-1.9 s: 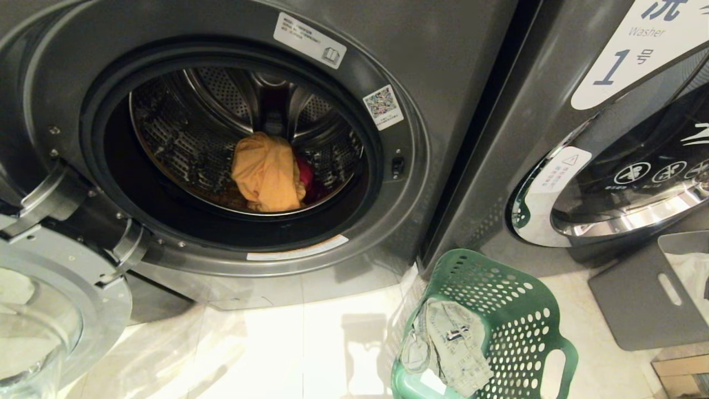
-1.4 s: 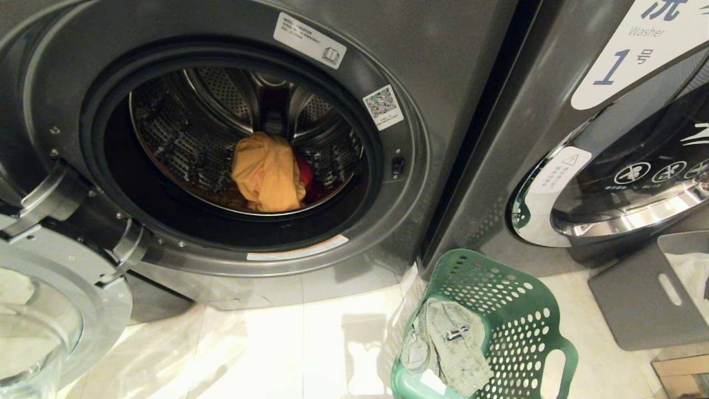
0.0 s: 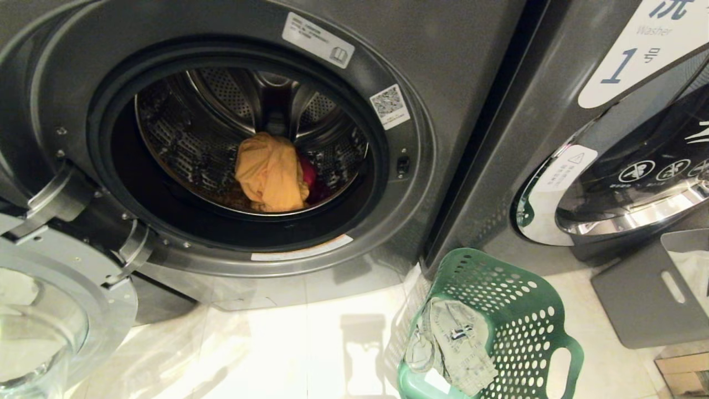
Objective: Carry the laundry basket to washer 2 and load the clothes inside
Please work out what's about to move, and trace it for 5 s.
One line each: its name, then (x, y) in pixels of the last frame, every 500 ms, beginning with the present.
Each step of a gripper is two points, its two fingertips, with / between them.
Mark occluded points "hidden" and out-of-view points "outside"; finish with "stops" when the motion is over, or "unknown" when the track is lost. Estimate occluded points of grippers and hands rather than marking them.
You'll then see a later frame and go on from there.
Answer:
light denim shorts: (452, 345) (479, 345) (495, 346) stops
round glass washer door: (44, 310) (60, 309) (69, 308) stops
robot's right gripper: outside outside outside (637, 349)/(639, 349) (574, 375)/(599, 378) (535, 367)/(572, 367) (519, 359)/(550, 350) (501, 354)/(532, 343) (502, 346)/(534, 335) (496, 350)/(527, 339) (493, 342)/(523, 332)

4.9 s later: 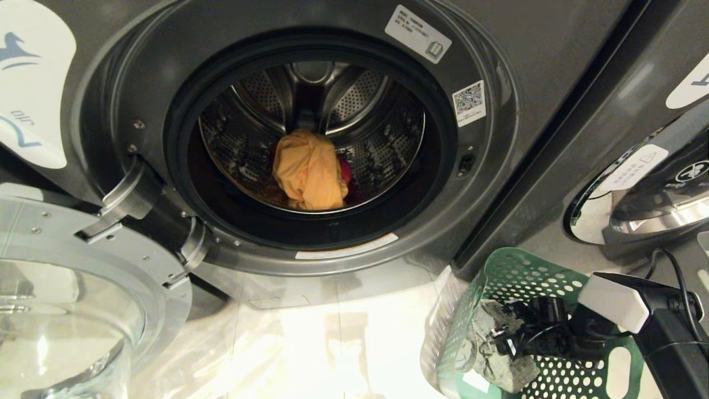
light denim shorts: (497, 346) (499, 346) (506, 345) (514, 344) (521, 344) (540, 321) (539, 269) (527, 263) (513, 265) (499, 267) (515, 238)
round glass washer door: (69, 308) (69, 308) (69, 308) (69, 308) (69, 308) (69, 308) (69, 308) (80, 292) (94, 274) (108, 256) (128, 230)
robot's right gripper: (493, 344)/(524, 334) (497, 341)/(516, 334) (510, 340)/(512, 340) (521, 348)/(523, 348) (539, 344)/(542, 343) (573, 321)/(576, 319) (606, 253)/(611, 250) (559, 250)/(563, 245) (550, 235)/(554, 229) (556, 236)/(560, 231) (589, 213)/(594, 210)

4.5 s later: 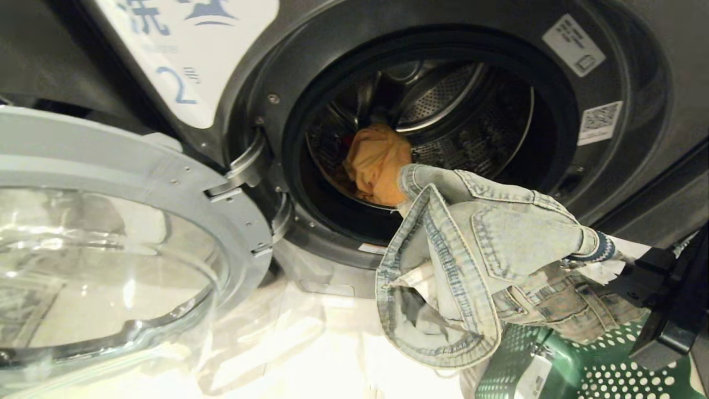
light denim shorts: (498, 267) (516, 236) (534, 205) (482, 161) (456, 155) (456, 174) (460, 183) (462, 184) (462, 184) (459, 181) (456, 174)
round glass washer door: (109, 255) (129, 228) (150, 202) stops
robot's right gripper: (556, 236)/(560, 231) (592, 212)/(597, 209) (589, 185)/(594, 184) (522, 137)/(526, 137) (488, 117)/(499, 116) (467, 133)/(505, 129) (476, 155)/(526, 149) (502, 205)/(545, 198) (484, 216)/(486, 215) (464, 211)/(465, 211) (470, 184)/(472, 184)

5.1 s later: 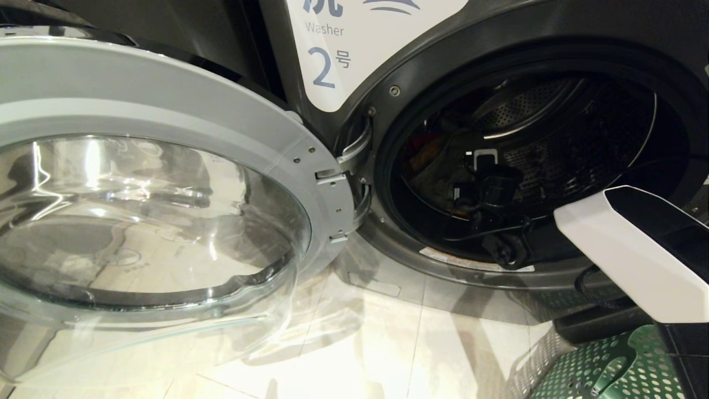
light denim shorts: (456, 172) (463, 170) (465, 174) (470, 178) (471, 178) (471, 178) (471, 178) (471, 178) (471, 178) (471, 178) (427, 175)
round glass washer door: (150, 202) (150, 202) (150, 202) (150, 202) (150, 202) (150, 202) (150, 202) (150, 202) (150, 202) (150, 202) (125, 234)
robot's right gripper: (478, 177)/(480, 177) (503, 163)/(505, 164) (505, 159)/(507, 159) (545, 196)/(548, 196) (633, 292)/(636, 291) (680, 397)/(683, 396) outside outside stops

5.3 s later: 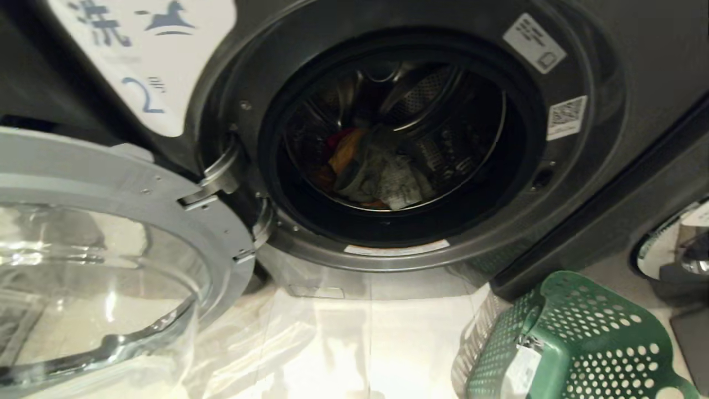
light denim shorts: (383, 171) (351, 172) (349, 156) (352, 140) (352, 142) (353, 163) (355, 184) (357, 205) (358, 214) stops
round glass washer door: (100, 266) (81, 292) (84, 262) (89, 225) (90, 225) (98, 228) (109, 241) (119, 254) (125, 260) stops

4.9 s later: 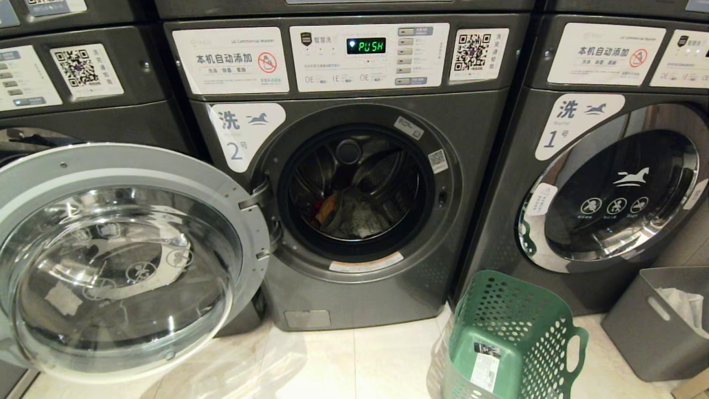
round glass washer door: (125, 260) (125, 260) (125, 260) (124, 270) (127, 291) (175, 300) (260, 255) (352, 197) (360, 200) stops
robot's left gripper: outside outside (8, 160)/(10, 159) (18, 182)/(20, 181) (42, 203)/(44, 202) (116, 196)/(119, 196) (282, 172)/(284, 172) (279, 70)/(281, 69) (290, 88)/(292, 88) (347, 128)/(349, 128) (353, 144)/(355, 144)

